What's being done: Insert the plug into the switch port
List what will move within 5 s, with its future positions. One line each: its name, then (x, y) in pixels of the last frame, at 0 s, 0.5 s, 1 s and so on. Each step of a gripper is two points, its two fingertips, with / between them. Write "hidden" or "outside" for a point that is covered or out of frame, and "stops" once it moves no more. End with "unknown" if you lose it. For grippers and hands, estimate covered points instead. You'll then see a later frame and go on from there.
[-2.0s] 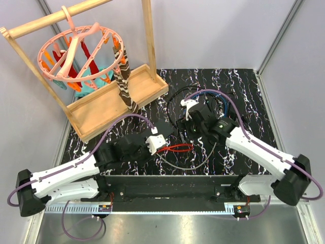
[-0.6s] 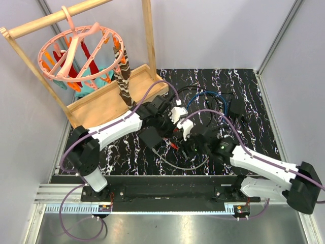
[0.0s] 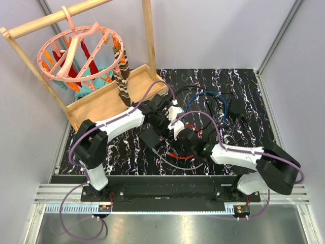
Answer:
red network cable: (186, 142) (186, 145) (186, 145) (186, 145) (186, 144) (186, 149) (186, 147) (183, 140) stops
left gripper: (168, 136)/(172, 133) (168, 135)/(172, 133) (169, 130)/(173, 128) (170, 129)/(174, 127) (171, 128)/(175, 126) (170, 129)/(178, 125) (160, 130)/(169, 123) (151, 142)/(154, 130) (157, 141)/(161, 132) (160, 139)/(162, 135) (159, 140)/(161, 136)
right gripper: (174, 155)/(170, 147) (177, 160)/(172, 151) (178, 163)/(173, 155) (175, 163)/(171, 155) (171, 162)/(169, 156) (169, 160)/(168, 156) (168, 154)/(167, 150) (167, 143)/(166, 139) (166, 142)/(166, 138) (167, 144)/(166, 137) (170, 148)/(168, 139)

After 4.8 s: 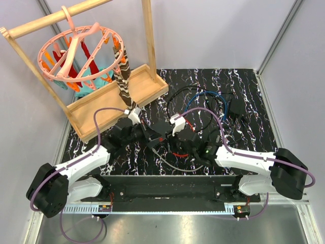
left gripper: (159, 140)/(161, 136) (159, 140)/(161, 136) (151, 129)/(153, 120) (145, 127)/(152, 120) (143, 129)/(152, 122) (143, 129)/(152, 123) (142, 130)/(152, 124) stops
right gripper: (170, 149)/(168, 138) (169, 148)/(167, 141) (163, 152)/(163, 148) (157, 152)/(159, 149) (156, 151)/(158, 148) (155, 150)/(158, 147) stops

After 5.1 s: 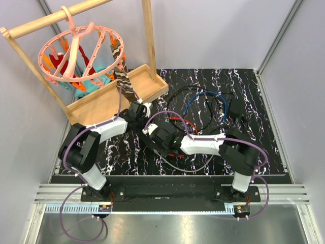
red network cable: (180, 138) (178, 142) stops
blue network cable: (207, 103) (207, 103) (207, 103) (207, 103) (207, 103) (207, 96) (204, 93) (200, 104) (199, 107) stops
left gripper: (143, 133)/(154, 125) (139, 134)/(151, 126) (136, 135)/(142, 125) (132, 139)/(133, 127) (129, 141)/(130, 129) (132, 141)/(133, 128) (144, 140)/(142, 128) (167, 142)/(167, 128) (181, 138)/(180, 128) (183, 132)/(183, 127) (175, 125)/(176, 122)
right gripper: (153, 149)/(158, 145) (149, 150)/(156, 145) (170, 128)/(178, 126) (184, 109)/(192, 110) (184, 107)/(190, 107) (188, 105)/(191, 105) (190, 108)/(193, 110) (185, 120)/(187, 123) (184, 121)/(186, 124) (184, 120)/(187, 124) (185, 117)/(192, 126)

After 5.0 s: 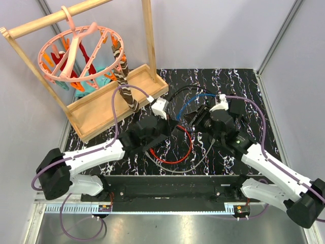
blue network cable: (198, 106) (191, 114) (186, 123) (186, 138) (186, 143) (189, 148) (189, 152) (187, 154) (177, 157) (175, 163) (175, 169)
left gripper: (176, 125)/(177, 121) (168, 126)/(170, 122) (162, 129)/(164, 124) (163, 140)/(166, 136) (164, 142)/(167, 138) (166, 143)/(169, 140) (165, 144)/(169, 141) (161, 144)/(167, 139) (138, 139)/(146, 130) (136, 134)/(142, 124) (139, 131)/(144, 121)
right gripper: (185, 117)/(192, 126) (184, 119)/(194, 129) (182, 122)/(194, 133) (178, 128)/(187, 136) (174, 132)/(183, 140) (173, 136)/(181, 142) (172, 140)/(178, 144) (170, 142)/(174, 145) (158, 145)/(161, 148) (159, 148)/(162, 150) (163, 151)/(166, 152)

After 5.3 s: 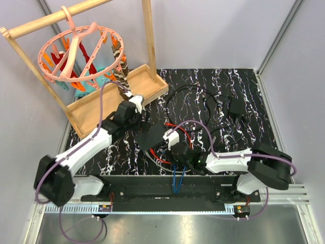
red network cable: (177, 144) (177, 144) (176, 144) (176, 144) (176, 143) (176, 142) (176, 142) (176, 139) (176, 132) (175, 138) (174, 140)
blue network cable: (176, 170) (184, 176) (185, 177) (186, 177) (186, 176) (186, 176) (187, 176) (188, 174) (190, 172) (190, 175) (189, 175)
grey network cable: (182, 160) (182, 160) (182, 160) (182, 160) (182, 160) (182, 160) (182, 159) (185, 157) (191, 149) (190, 152) (187, 155)
left gripper: (143, 132)/(149, 123) (142, 134)/(152, 129) (142, 135)/(153, 130) stops
right gripper: (165, 153)/(168, 153) (162, 155)/(166, 154) (160, 154)/(164, 153) (159, 154)/(163, 152) (157, 152)/(161, 151) (157, 152)/(160, 151) (156, 151)/(160, 150) (157, 148)/(161, 146) (161, 144)/(163, 142) (161, 148)/(163, 146) (159, 149)/(162, 146)

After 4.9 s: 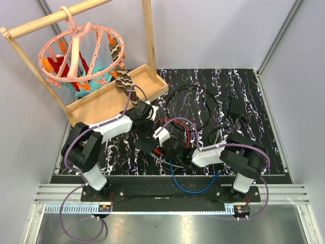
blue network cable: (189, 175) (188, 175) (184, 176) stops
grey network cable: (187, 155) (185, 157) (183, 159) stops
left gripper: (144, 135)/(155, 129) (144, 133)/(155, 127) (142, 130)/(154, 124) (134, 130)/(143, 121) (120, 140)/(124, 126) (117, 143)/(121, 130) stops
right gripper: (159, 149)/(162, 146) (156, 149)/(159, 146) (154, 150)/(159, 146) (168, 136)/(175, 133) (199, 112)/(208, 114) (202, 98)/(210, 99) (201, 98)/(209, 99) (204, 98)/(209, 99) (206, 96)/(210, 96) (207, 98)/(210, 98) (207, 100)/(211, 100)

